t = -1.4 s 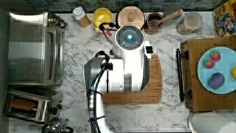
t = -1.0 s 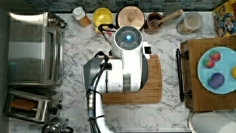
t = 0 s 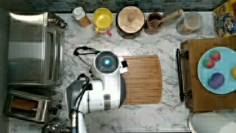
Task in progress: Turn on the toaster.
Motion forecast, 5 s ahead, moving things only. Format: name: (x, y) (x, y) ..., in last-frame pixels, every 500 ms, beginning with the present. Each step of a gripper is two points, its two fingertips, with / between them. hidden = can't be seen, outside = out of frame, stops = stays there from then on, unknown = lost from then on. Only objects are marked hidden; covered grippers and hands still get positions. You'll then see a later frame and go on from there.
robot gripper: (111, 66)/(112, 69) (88, 78)/(89, 81) (69, 91)/(71, 94) (58, 100)/(60, 103) (56, 104)/(58, 107) (55, 108)/(57, 110) (54, 111)/(56, 114) (55, 111)/(56, 113) (56, 107)/(58, 109) (57, 105)/(59, 107) (59, 106)/(60, 108)

